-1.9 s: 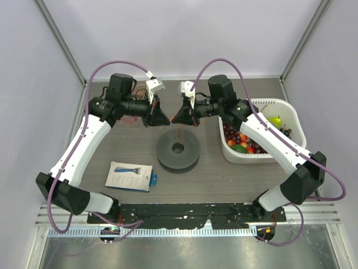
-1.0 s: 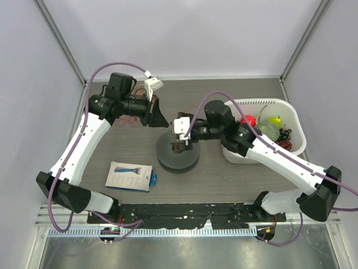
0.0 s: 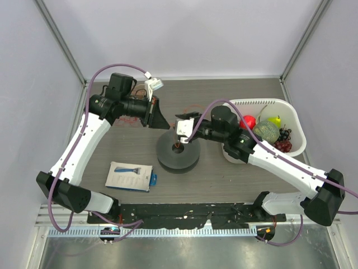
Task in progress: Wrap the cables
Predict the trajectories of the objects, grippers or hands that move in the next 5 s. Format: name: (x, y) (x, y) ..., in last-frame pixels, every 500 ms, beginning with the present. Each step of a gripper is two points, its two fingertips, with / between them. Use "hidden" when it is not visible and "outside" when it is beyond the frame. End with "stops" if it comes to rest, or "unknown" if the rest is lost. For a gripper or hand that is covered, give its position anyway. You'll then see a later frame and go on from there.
thin orange cable: (183, 119) (183, 119) (182, 118) (194, 108) (204, 100) (205, 102) (201, 109) (195, 118) (191, 128) (190, 133) (188, 127)
robot's left gripper: (170, 127)/(170, 127) (170, 127)/(170, 128) (170, 127)/(170, 127) (153, 123)/(165, 126) (153, 140)/(167, 140) (167, 146)/(170, 145) (171, 136)/(171, 136) (167, 154)/(167, 155) (167, 151)/(167, 155) (154, 129)/(159, 144) (157, 127)/(164, 144)
robot's right gripper: (174, 127)/(175, 116) (173, 125)/(173, 120) (173, 124)/(173, 123) (199, 75)/(199, 75) (220, 59)/(220, 59) (219, 66)/(219, 66) (214, 74)/(214, 74) (195, 106)/(195, 106) (190, 134)/(190, 134) (185, 140)/(185, 140) (182, 143)/(182, 142)

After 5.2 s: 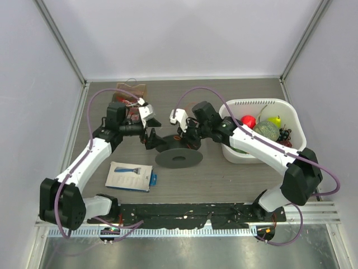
robot's left gripper: (161, 126)/(167, 142) (170, 132)/(171, 145) (173, 137)/(174, 147) (175, 137)/(176, 142) (175, 138)/(175, 139) (174, 138)/(174, 138) (174, 140)/(174, 140) (173, 135)/(173, 135) (175, 134)/(175, 135) (175, 135)/(175, 136) (175, 131)/(175, 139)
robot's right gripper: (181, 142)/(181, 142) (181, 142)/(181, 142) (179, 142)/(179, 142) (178, 142)/(178, 142) (178, 142)/(178, 141) (179, 142)/(183, 135) (182, 139)/(188, 127) (180, 143)/(184, 128) (179, 138)/(180, 131) (179, 137)/(179, 136) (179, 137)/(179, 137)

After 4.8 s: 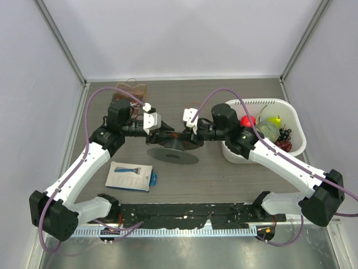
robot's left gripper: (175, 131)/(175, 138) (177, 135)/(176, 141) (177, 137)/(177, 140) (177, 138)/(177, 141) (178, 138)/(178, 140) (179, 136)/(179, 139) (180, 133)/(180, 139) (180, 134)/(180, 140) (180, 140)/(180, 142) stops

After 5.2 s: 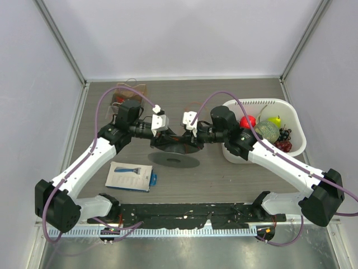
dark grey spool: (175, 152) (175, 151) (176, 151) (172, 148) (164, 127) (163, 87) (165, 74) (161, 67) (140, 66) (145, 90) (156, 108)
thin orange cable: (189, 119) (189, 119) (189, 119) (188, 121) (185, 111) (183, 108) (182, 122) (181, 122) (177, 138) (178, 142) (177, 138)
robot's left gripper: (178, 139)/(178, 143) (177, 138)/(177, 143) (178, 138)/(178, 139) (175, 135)/(175, 136) (162, 111)/(162, 112) (151, 67)/(151, 67) (150, 53)/(150, 53) (141, 47)/(142, 47) (122, 55)/(123, 55) (130, 77)/(131, 77) (147, 91)/(148, 91)
robot's right gripper: (179, 140)/(179, 139) (179, 140)/(179, 139) (179, 140)/(179, 139) (177, 142)/(181, 128) (185, 115)/(195, 97) (194, 115)/(205, 100) (181, 124)/(190, 109) (180, 123)/(180, 123) (181, 138)/(181, 138) (182, 134)/(182, 134) (169, 122)/(169, 122)

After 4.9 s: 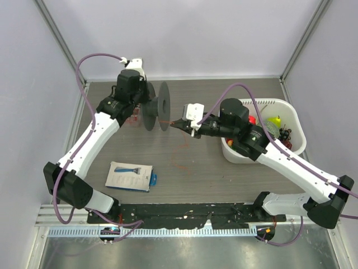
dark grey spool: (156, 106) (158, 118) (164, 115) (170, 106) (170, 92) (169, 70) (169, 60) (170, 55) (169, 55) (159, 52) (154, 64)
thin orange cable: (179, 140) (167, 132) (181, 117) (191, 109) (190, 113) (187, 119) (188, 107) (189, 104) (190, 100) (190, 93) (177, 111)
robot's left gripper: (146, 91)/(147, 91) (152, 101)/(153, 101) (161, 102)/(161, 102) (164, 86)/(165, 86) (161, 72)/(162, 72) (156, 50)/(157, 50) (154, 34)/(155, 35) (155, 35)/(155, 35) (155, 35)/(156, 35) (141, 33)/(142, 33) (139, 47)/(140, 46)
robot's right gripper: (171, 124)/(171, 124) (169, 106)/(169, 106) (186, 87)/(186, 87) (196, 89)/(196, 89) (195, 96)/(198, 93) (196, 109)/(205, 99) (199, 131)/(207, 119) (200, 131)/(202, 114) (199, 138)/(198, 131) (200, 145)/(200, 145) (189, 157)/(189, 157)

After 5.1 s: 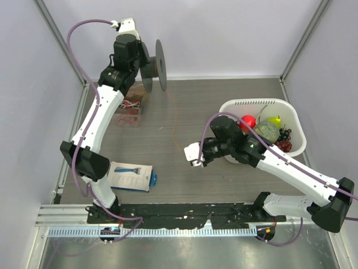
dark grey spool: (153, 67) (171, 95) (179, 112) (182, 124) (175, 121) (163, 102) (160, 84) (158, 72) (159, 75) (164, 83) (169, 103)
thin orange cable: (175, 115) (168, 121) (174, 109) (186, 103) (192, 98) (194, 87) (196, 83) (191, 83) (179, 91) (167, 100) (167, 108)
robot's left gripper: (142, 52)/(143, 52) (162, 79)/(163, 79) (172, 94)/(172, 94) (181, 109)/(181, 109) (169, 99)/(170, 100) (152, 84)/(152, 84) (145, 66)/(145, 66) (141, 60)/(141, 59) (131, 64)/(132, 64) (147, 70)/(147, 70) (162, 94)/(163, 94)
robot's right gripper: (186, 157)/(186, 157) (170, 140)/(170, 140) (182, 100)/(182, 100) (191, 86)/(191, 86) (219, 76)/(219, 76) (224, 83)/(224, 83) (224, 92)/(224, 92) (219, 98)/(219, 98) (190, 120)/(190, 120) (171, 133)/(171, 133) (168, 120)/(168, 120)

